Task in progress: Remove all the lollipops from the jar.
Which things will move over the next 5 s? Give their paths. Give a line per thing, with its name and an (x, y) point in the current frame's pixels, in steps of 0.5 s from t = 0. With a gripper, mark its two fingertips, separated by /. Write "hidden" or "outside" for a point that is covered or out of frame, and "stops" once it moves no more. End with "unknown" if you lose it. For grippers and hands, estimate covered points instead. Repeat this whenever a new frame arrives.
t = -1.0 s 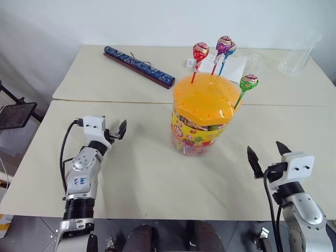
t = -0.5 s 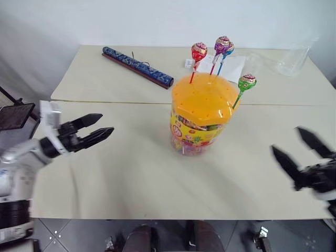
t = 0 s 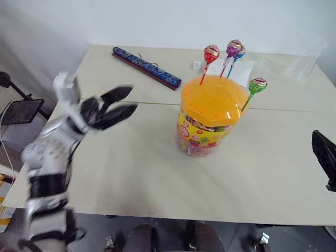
red lollipop: (209, 61) (205, 60) (206, 58) (131, 49) (98, 152) (95, 159) (92, 160) (92, 161) (92, 162) (90, 161) (93, 160)
green lollipop: (255, 91) (251, 89) (257, 94) (253, 90) (256, 93) (253, 92) (257, 101) (277, 126) (297, 152) (274, 165) (253, 169)
blue lollipop: (236, 59) (233, 58) (236, 59) (230, 59) (234, 60) (230, 59) (227, 59) (229, 58) (231, 58) stops
purple lollipop: (231, 55) (227, 54) (230, 55) (223, 55) (228, 56) (224, 55) (222, 56) (223, 55) stops
left gripper: (133, 87)/(138, 105) (202, 59)/(211, 78) (205, 67)/(207, 70) (134, 56)/(136, 59) (96, 148)/(101, 152) (106, 126)/(112, 137) (129, 102)/(130, 121) (144, 115)/(144, 137) (159, 127)/(158, 153) (155, 112)/(156, 134) (148, 94)/(153, 109)
right gripper: (314, 131)/(335, 108) (297, 115)/(334, 88) (296, 131)/(331, 106) (250, 187)/(267, 139) (242, 188)/(250, 150) (250, 151)/(264, 125) (261, 122)/(276, 107) (274, 139)/(283, 131) (288, 156)/(290, 154) (259, 133)/(263, 127) (227, 90)/(234, 81)

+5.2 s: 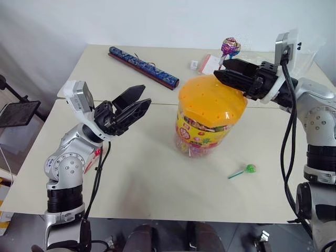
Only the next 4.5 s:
blue lollipop: (232, 56) (227, 57) (225, 58) (244, 52) (305, 56) (286, 157) (283, 159) (285, 163) stops
purple lollipop: (226, 54) (220, 53) (220, 53) (224, 53) (231, 53) (220, 52) (219, 52) (226, 52) (268, 38) (298, 104)
left gripper: (145, 86)/(151, 100) (145, 84)/(152, 98) (145, 84)/(151, 98) (144, 82)/(150, 96) (150, 89)/(154, 108) (165, 119)/(167, 143) (144, 92)/(150, 108) (138, 94)/(143, 107) (138, 99)/(142, 116) (148, 118)/(149, 140)
right gripper: (214, 72)/(223, 62) (216, 74)/(223, 64) (222, 73)/(229, 65) (231, 63)/(234, 60) (289, 64)/(291, 62) (279, 152)/(283, 148) (256, 110)/(265, 96) (210, 73)/(216, 61) (252, 57)/(255, 53) (291, 117)/(293, 114)

